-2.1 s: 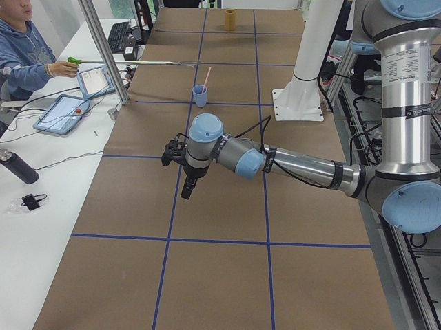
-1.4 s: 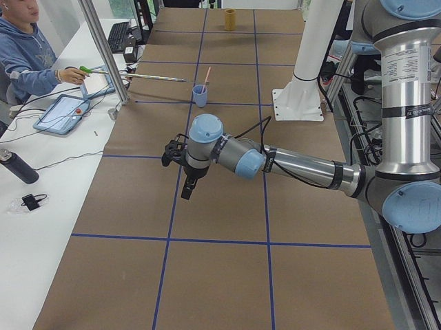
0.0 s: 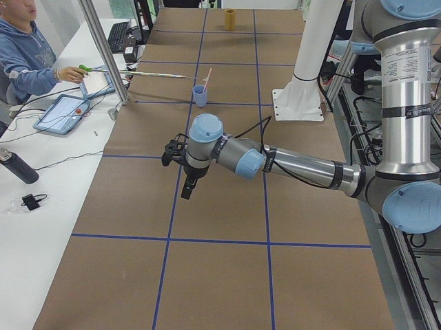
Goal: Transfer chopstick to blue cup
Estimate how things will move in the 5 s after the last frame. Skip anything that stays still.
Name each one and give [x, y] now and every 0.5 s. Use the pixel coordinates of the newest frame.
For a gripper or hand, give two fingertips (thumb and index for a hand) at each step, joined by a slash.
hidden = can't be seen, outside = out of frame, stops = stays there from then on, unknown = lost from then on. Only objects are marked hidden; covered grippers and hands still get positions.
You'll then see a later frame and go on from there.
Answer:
pink chopstick: [205, 84] hidden hidden hidden [228, 4] [230, 7] [232, 11] stops
blue cup: [200, 96] [200, 96] [200, 96] [200, 96] [200, 96] [200, 96] [200, 96] [194, 89] [179, 72] [162, 92] [144, 130]
reacher tool with green handle: [141, 74] [144, 50] [147, 27] [157, 17] [174, 20] [160, 40] [141, 64] [125, 76] [116, 67] [107, 83] [97, 110]
hand on the left: [83, 71]/[87, 74] [96, 58]/[99, 60] [108, 45]/[112, 47] [120, 39]/[124, 40] [131, 40]/[135, 41] [111, 51]/[116, 52] [86, 62]/[91, 65] [68, 69]/[72, 72] [61, 65]/[65, 68] [55, 75]/[58, 76] [50, 91]/[52, 90]

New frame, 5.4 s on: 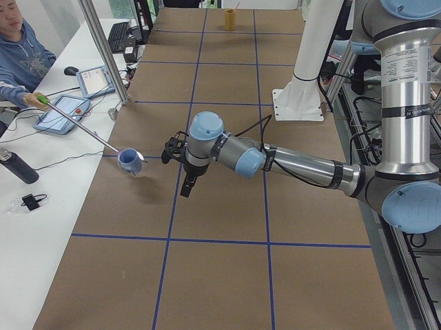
blue cup: [130, 161] [138, 181] [141, 186] [153, 196] [194, 228] [219, 246] [231, 255] [235, 258] stops
reacher tool with green handle: [90, 132] [98, 149] [96, 149] [101, 152] [135, 174] [129, 166] [92, 136] [71, 125] [60, 124] stops
hand on the left: [45, 104]/[47, 101] [54, 114]/[57, 114] [51, 113]/[54, 113] [55, 113]/[58, 113] [82, 124]/[86, 125] [78, 117]/[83, 117] [51, 96]/[56, 94] [39, 87]/[43, 84] [36, 85]/[40, 81] [48, 64]/[53, 63] [64, 69]/[69, 66]
robot's left gripper: [185, 194]/[194, 174] [185, 194]/[194, 174] [185, 194]/[194, 174] [185, 194]/[194, 174] [185, 194]/[194, 174] [185, 194]/[194, 174] [185, 194]/[194, 174] [185, 191]/[195, 171] [183, 189]/[196, 170] [183, 203]/[195, 184] [181, 203]/[194, 184]

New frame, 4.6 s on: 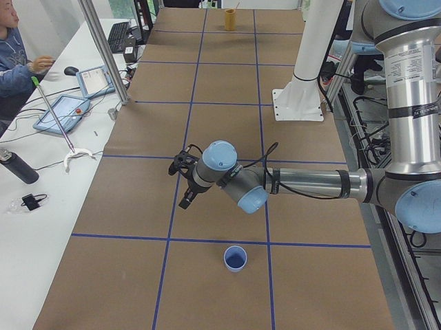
hand on the left: [50, 61]/[54, 60] [67, 70]/[71, 67] [73, 74]/[78, 69] [73, 74]/[79, 69] [74, 74]/[79, 69] [74, 74]/[79, 69] [74, 74]/[79, 69] [74, 74]/[79, 69] [74, 74]/[79, 69] [67, 69]/[72, 67] [50, 60]/[57, 60]
robot's left gripper: [183, 204]/[195, 185] [180, 203]/[193, 184] [169, 185]/[178, 164] [175, 186]/[181, 165] [183, 189]/[190, 169] [189, 194]/[195, 173] [193, 197]/[199, 176] [195, 194]/[198, 172] stops
robot's right gripper: [214, 8]/[210, 3] [213, 9]/[210, 5] [213, 10]/[210, 5] [213, 10]/[210, 5] [211, 12]/[209, 7] [212, 9]/[210, 4] [215, 10]/[213, 4] [216, 10]/[214, 4] [217, 10]/[216, 5] [224, 7]/[223, 2] [227, 1]/outside

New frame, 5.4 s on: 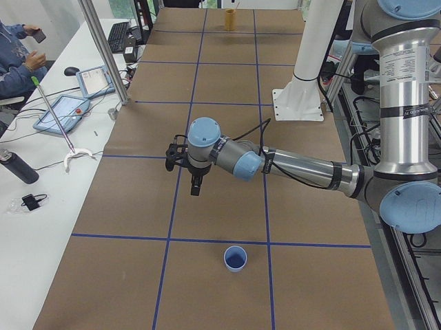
black smartphone: [38, 35] [42, 46] [46, 53] [46, 51] [47, 48] [47, 48] [46, 49] [46, 48] [46, 47] [48, 46] [56, 44]
hand on the left: [36, 52]/[45, 54] [44, 53]/[51, 55] [49, 53]/[54, 55] [45, 51]/[52, 53] [42, 49]/[51, 52] [42, 48]/[50, 52] [42, 48]/[49, 52] [43, 47]/[50, 52] [47, 46]/[52, 51] [52, 49]/[57, 53] [62, 60]/[67, 60]
hand on the right: [34, 32]/[40, 29] [41, 44]/[47, 43] [46, 51]/[52, 52] [46, 49]/[52, 50] [46, 46]/[52, 48] [45, 46]/[51, 48] [45, 46]/[51, 48] [45, 45]/[51, 48] [45, 44]/[52, 47] [45, 42]/[53, 46] [53, 42]/[60, 46]
robot's left gripper: [195, 192]/[198, 170] [196, 223]/[204, 201] [224, 267]/[230, 241] [230, 284]/[233, 257] [228, 289]/[232, 262] [231, 287]/[234, 260] [229, 285]/[232, 258] [227, 283]/[230, 259] [228, 281]/[230, 262] [223, 254]/[223, 252] [194, 185]/[194, 184]

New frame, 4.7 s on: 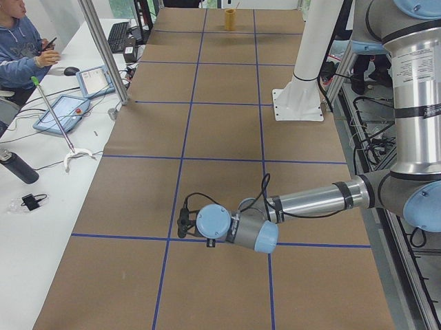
blue cup: hidden hidden hidden [193, 86] [195, 89] [197, 92] stops
black smartphone: [48, 45] [62, 43] [67, 43] stops
hand on the left: [54, 51]/[59, 54] [68, 67]/[73, 65] [73, 74]/[78, 69] stops
hand on the right: [45, 41]/[54, 45] [58, 42]/[64, 46] [63, 42]/[68, 47] stops
robot's left gripper: [211, 227]/[211, 226] [184, 155]/[184, 154] [189, 100]/[189, 99] [193, 88]/[193, 88] [195, 90]/[195, 90] [198, 93]/[198, 92] [199, 89]/[200, 78] [200, 95]/[200, 82] [201, 97]/[201, 84] stops
robot's right gripper: [230, 5]/outside [229, 5]/[229, 0] [227, 5]/[227, 0] [227, 5]/[227, 1] [227, 5]/[227, 1] [227, 5]/[227, 1] [229, 5]/[230, 1] [236, 4]/outside [237, 5]/outside [235, 8]/[240, 4] [235, 8]/[236, 7]

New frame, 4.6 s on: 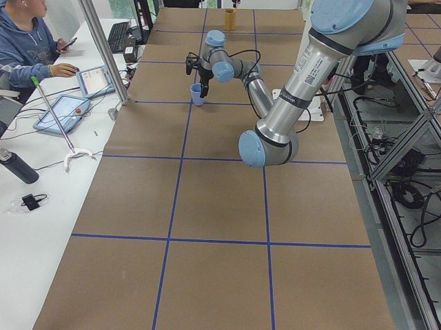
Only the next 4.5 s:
pink chopstick: [234, 13] [232, 12] [230, 11] [229, 10] hidden hidden hidden hidden [200, 58] [203, 65]
hand on the left: [73, 74]/[79, 69] [73, 74]/[79, 69] [73, 74]/[79, 69] [73, 74]/[79, 69] [73, 74]/[79, 69] [73, 73]/[78, 69] [68, 62]/[74, 60] [64, 50]/[70, 52] [56, 38]/[62, 42] [38, 25]/[42, 23]
robot's left gripper: [202, 98]/[202, 84] [202, 98]/[202, 84] [202, 98]/[202, 84] [202, 98]/[202, 85] [202, 100]/[202, 87] [198, 100]/[199, 86] [184, 115]/[187, 101] [176, 135]/[181, 120] [176, 147]/[182, 131] [175, 151]/[180, 135]
robot's right gripper: [235, 8]/[239, 4] [235, 8]/[236, 7] [235, 5]/[235, 5] [235, 2]/[235, 1] outside outside [205, 5]/[205, 5] [202, 22]/[203, 22] [207, 49]/[207, 49] [210, 58]/[210, 57]

